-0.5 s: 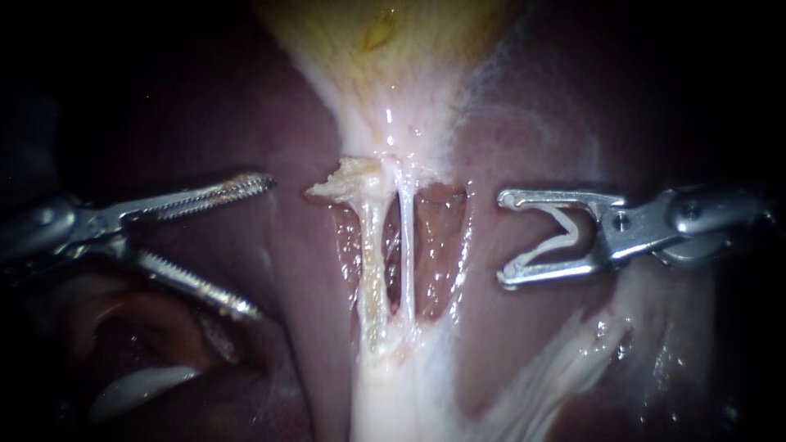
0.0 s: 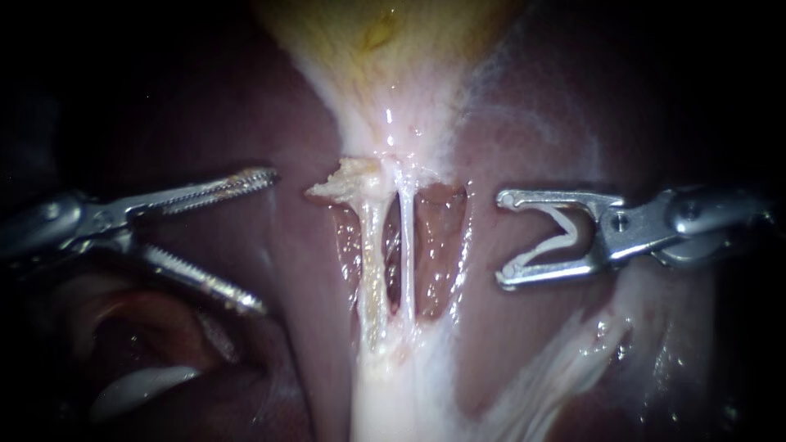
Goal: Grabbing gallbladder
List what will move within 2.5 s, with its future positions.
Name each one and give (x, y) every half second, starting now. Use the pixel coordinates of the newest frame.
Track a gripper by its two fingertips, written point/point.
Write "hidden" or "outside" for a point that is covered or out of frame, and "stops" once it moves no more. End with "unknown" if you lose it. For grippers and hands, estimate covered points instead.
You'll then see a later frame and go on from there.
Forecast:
left gripper: (276, 176)/(265, 309) (307, 156)/(303, 277) (339, 156)/(340, 248) (371, 189)/(368, 205) (357, 189)/(355, 204) (312, 174)/(309, 188)

